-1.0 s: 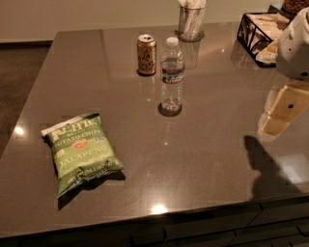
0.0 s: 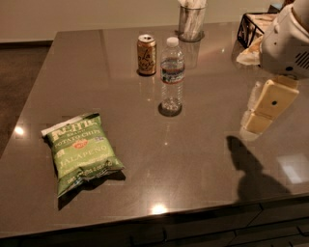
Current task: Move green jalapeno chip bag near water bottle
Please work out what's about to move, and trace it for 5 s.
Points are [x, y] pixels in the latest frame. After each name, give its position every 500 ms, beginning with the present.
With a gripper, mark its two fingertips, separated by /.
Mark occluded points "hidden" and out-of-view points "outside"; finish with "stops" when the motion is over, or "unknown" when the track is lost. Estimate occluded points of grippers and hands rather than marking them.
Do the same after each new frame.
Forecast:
green jalapeno chip bag: [81, 152] [81, 152] [81, 152] [81, 152] [81, 152] [81, 152] [81, 151] [86, 147] [101, 135] [130, 125] [142, 126]
robot gripper: [248, 137]/[239, 59] [205, 149]/[202, 69] [162, 161]/[164, 78] [134, 174]/[138, 95] [106, 188]/[113, 112] [98, 196]/[104, 125] [94, 193]/[99, 136] [98, 182]/[102, 144] [115, 157]/[115, 147] [142, 145]/[142, 136] [156, 145]/[155, 136]

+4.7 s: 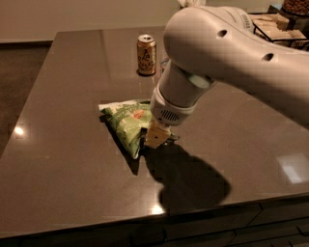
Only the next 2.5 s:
green jalapeno chip bag: [138, 124] [144, 127] stops
robot gripper: [149, 144]/[149, 135] [159, 146]/[158, 136] [164, 144]/[162, 133] [167, 144]/[164, 125] [175, 152]/[168, 109] [180, 157]/[171, 98]

